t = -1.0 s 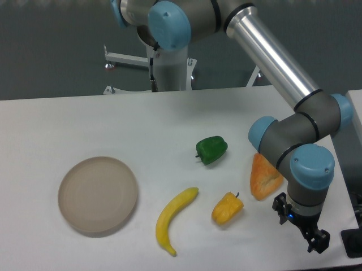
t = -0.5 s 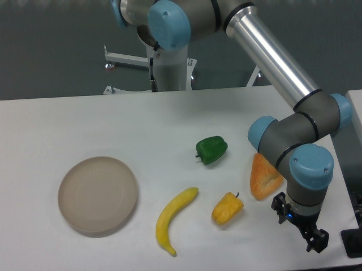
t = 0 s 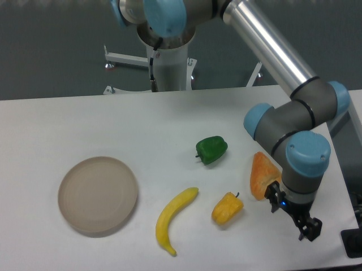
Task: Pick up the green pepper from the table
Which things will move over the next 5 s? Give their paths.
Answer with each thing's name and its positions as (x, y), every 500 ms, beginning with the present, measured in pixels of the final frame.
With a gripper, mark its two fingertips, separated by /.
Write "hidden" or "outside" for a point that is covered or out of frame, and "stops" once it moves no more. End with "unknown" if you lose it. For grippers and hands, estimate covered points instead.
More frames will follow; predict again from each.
green bell pepper: (212, 150) (212, 150) (212, 150) (212, 150) (212, 150) (212, 150) (211, 149) (210, 148) (215, 155) (224, 168) (232, 182)
gripper: (302, 237)/(276, 211) (273, 189)/(252, 164) (252, 153)/(239, 127) (241, 149)/(228, 124) (232, 148)/(218, 124) (226, 152)/(211, 129) (220, 154)/(205, 131) (218, 152)/(209, 138) (227, 157)/(219, 145) (239, 180)/(230, 167) (245, 189)/(235, 176)

